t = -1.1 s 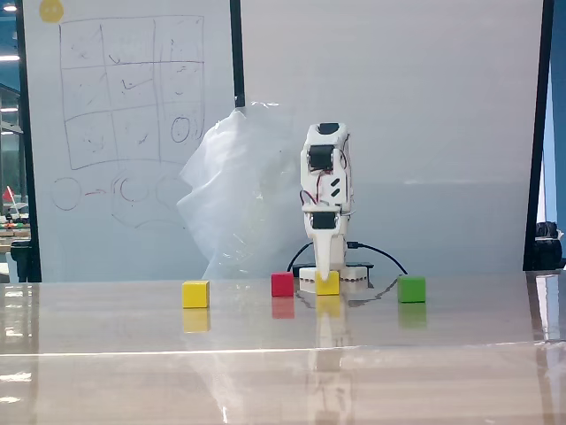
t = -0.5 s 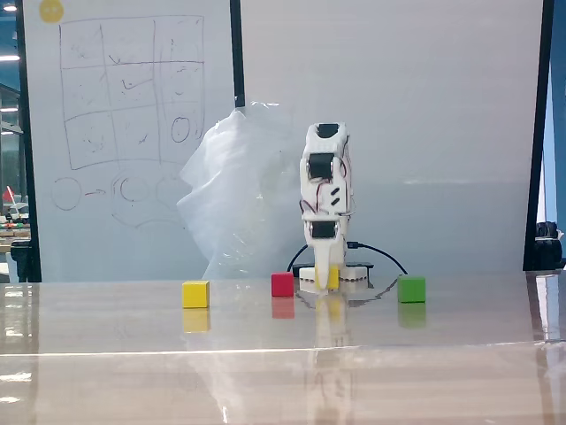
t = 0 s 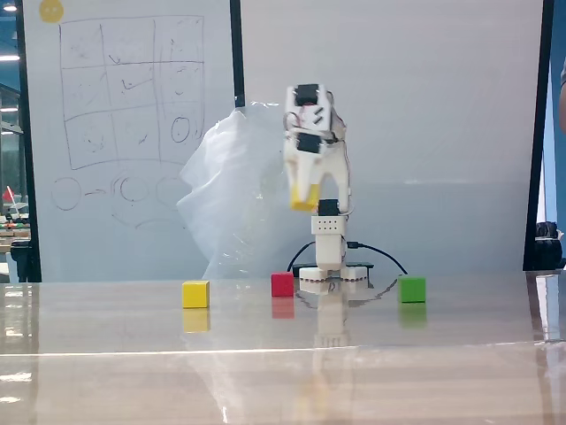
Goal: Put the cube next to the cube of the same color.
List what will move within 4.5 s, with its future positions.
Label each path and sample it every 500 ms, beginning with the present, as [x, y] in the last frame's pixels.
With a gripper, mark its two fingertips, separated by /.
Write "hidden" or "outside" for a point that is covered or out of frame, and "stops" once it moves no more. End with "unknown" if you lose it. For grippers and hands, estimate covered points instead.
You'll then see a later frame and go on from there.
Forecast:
yellow cube: [305, 197] [256, 242] [224, 278] [218, 292] stops
white robot gripper: [302, 200]/[307, 210] [249, 249]/[257, 254] [215, 287]/[224, 288] [212, 297]/[220, 300] [214, 265]/[225, 272] [268, 226]/[275, 234] [340, 235]/[339, 240] [340, 247]/[339, 249] [340, 259]/[339, 258] [340, 261]/[339, 260]

